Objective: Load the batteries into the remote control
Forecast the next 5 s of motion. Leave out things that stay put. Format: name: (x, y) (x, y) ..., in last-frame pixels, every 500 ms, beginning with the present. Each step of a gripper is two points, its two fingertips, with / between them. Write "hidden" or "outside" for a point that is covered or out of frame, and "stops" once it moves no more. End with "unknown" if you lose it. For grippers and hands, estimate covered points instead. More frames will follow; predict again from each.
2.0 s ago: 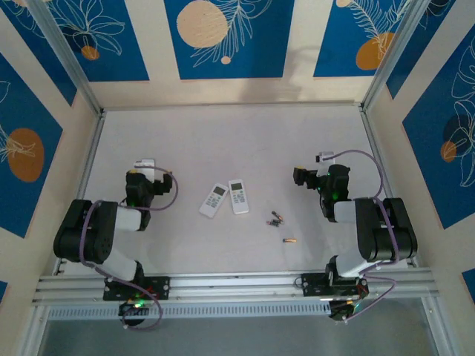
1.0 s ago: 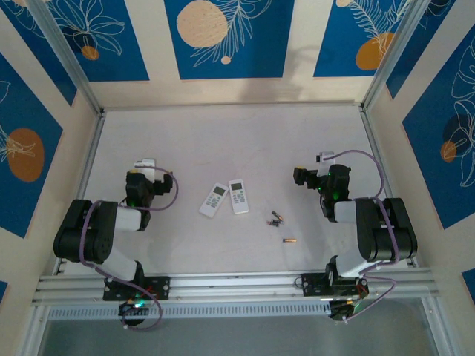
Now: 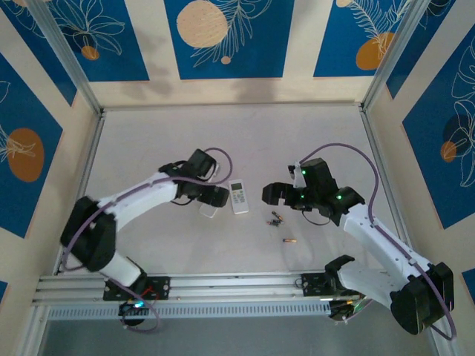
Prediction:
white remote control: (214, 200) (213, 200) (216, 192) (232, 156) (244, 130) (237, 148) (232, 152) (230, 150) (228, 145) (228, 142) (219, 142)
white battery cover: hidden hidden hidden hidden (248, 145) (242, 160) (239, 165) (239, 160) (238, 156) (240, 152) (252, 156)
robot's left gripper: (198, 190)/(222, 198) (204, 195)/(225, 203) (208, 194)/(219, 197) (238, 131)/(242, 131) (250, 129)/(249, 127) (223, 136)/(236, 132) (231, 152)/(236, 150) (231, 146)/(234, 145) (231, 140)/(233, 139) (227, 135)/(228, 134) (217, 136)/(217, 134)
robot's right gripper: (265, 195)/(286, 198) (267, 195)/(290, 199) (267, 191)/(289, 196) (246, 159)/(258, 160) (237, 154)/(241, 154) (235, 171)/(245, 163) (230, 179)/(240, 169) (238, 159)/(259, 154) (239, 153)/(246, 159) (244, 152)/(246, 154) (255, 156)/(256, 157)

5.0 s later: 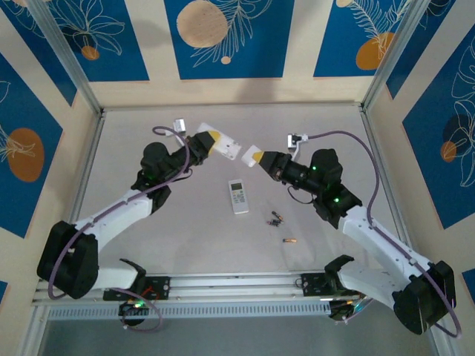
white remote control: (219, 142) (210, 147) (204, 152) (203, 157) (206, 159) (213, 160) (221, 179) (218, 230) (219, 236) stops
white battery cover: (252, 156) (254, 161) (255, 168) (257, 175) (259, 176) hidden hidden (259, 176) stops
robot's left gripper: (218, 136)/(218, 134) (207, 138)/(208, 136) (204, 150)/(205, 149) (204, 152)/(206, 151) (209, 152)/(211, 152) (213, 154)/(215, 153) (163, 151)/(188, 152) (163, 176)/(189, 177) (168, 178)/(194, 179) (177, 180)/(201, 183) (179, 186)/(202, 189)
robot's right gripper: (255, 156)/(256, 157) (266, 155)/(267, 156) (252, 167)/(253, 167) (265, 173)/(269, 178) (232, 178)/(249, 159) (211, 171)/(219, 157) (226, 191)/(229, 176) (225, 238)/(224, 224) (224, 237)/(225, 215) (282, 222)/(291, 226) (290, 239)/(296, 247)

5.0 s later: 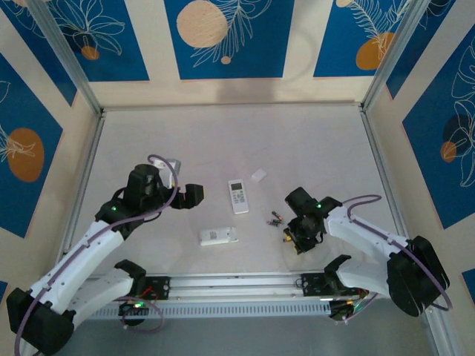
copper and black battery: (289, 240) (290, 242) (285, 227) (240, 224) (232, 232) (233, 235) stops
robot's left gripper: (179, 186)/(202, 189) (184, 185)/(206, 188) (184, 186)/(206, 188) (190, 213)/(211, 211) (191, 216)/(212, 213) (192, 215)/(212, 212) (195, 226)/(214, 222) (198, 228)/(216, 224) (201, 231)/(214, 228) stops
robot's right gripper: (290, 239)/(296, 248) (292, 238)/(296, 247) (287, 224)/(288, 224) (238, 218)/(238, 218) (235, 226)/(236, 226) (236, 227)/(238, 227) (236, 229)/(238, 229) (234, 231)/(240, 231) (235, 231)/(240, 231) (237, 232)/(239, 232) (237, 228)/(239, 228)

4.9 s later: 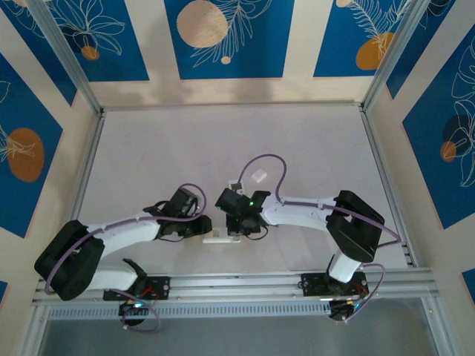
robot's left gripper: (204, 231)/(211, 229) (205, 231)/(211, 229) (205, 231)/(211, 229) (205, 231)/(211, 229) (205, 231)/(211, 229) (205, 231)/(212, 229) (205, 231)/(212, 229) (204, 230)/(213, 228) (192, 208)/(212, 209) (191, 203)/(214, 205) (192, 204)/(215, 206)
robot's right gripper: (237, 229)/(239, 229) (238, 227)/(241, 227) (238, 231)/(242, 231) (239, 230)/(245, 230) (238, 227)/(243, 228) (239, 229)/(242, 229) (239, 231)/(241, 231) (240, 228)/(246, 228) (272, 196)/(282, 196) (274, 208)/(284, 207) (274, 213)/(280, 213)

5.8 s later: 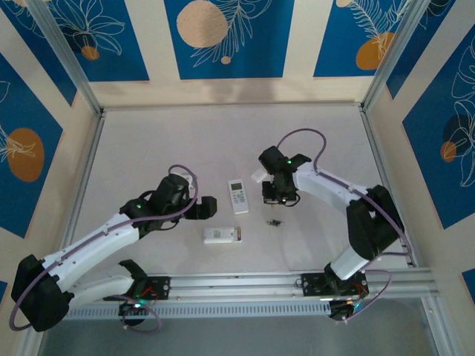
copper and black battery: (272, 202) (253, 223) (246, 230) (238, 236) (236, 237) (236, 237) (235, 237) (235, 236) (235, 236) (235, 235) hidden
robot's left gripper: (189, 204)/(213, 204) (185, 206)/(209, 205) (183, 207)/(207, 206) (182, 207)/(207, 206) (184, 220)/(208, 219) (199, 234)/(215, 231) (200, 236)/(211, 234) (201, 236)/(211, 234) stops
robot's right gripper: (272, 202)/(274, 202) (253, 221)/(255, 221) (241, 234)/(243, 234) (237, 236)/(240, 237) (235, 235)/(239, 235) (235, 237)/(239, 237) (236, 237)/(238, 237) (235, 236)/(237, 236) stops

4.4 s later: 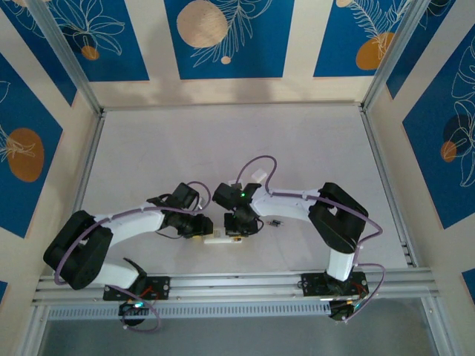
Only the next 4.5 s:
robot's right gripper: (236, 235)/(238, 235) (236, 233)/(238, 233) (236, 234)/(239, 233) (236, 234)/(239, 233) (236, 233)/(240, 233) (233, 233)/(241, 233) (235, 230)/(243, 230) (237, 228)/(239, 229) (236, 231)/(238, 231) (236, 223)/(242, 223)

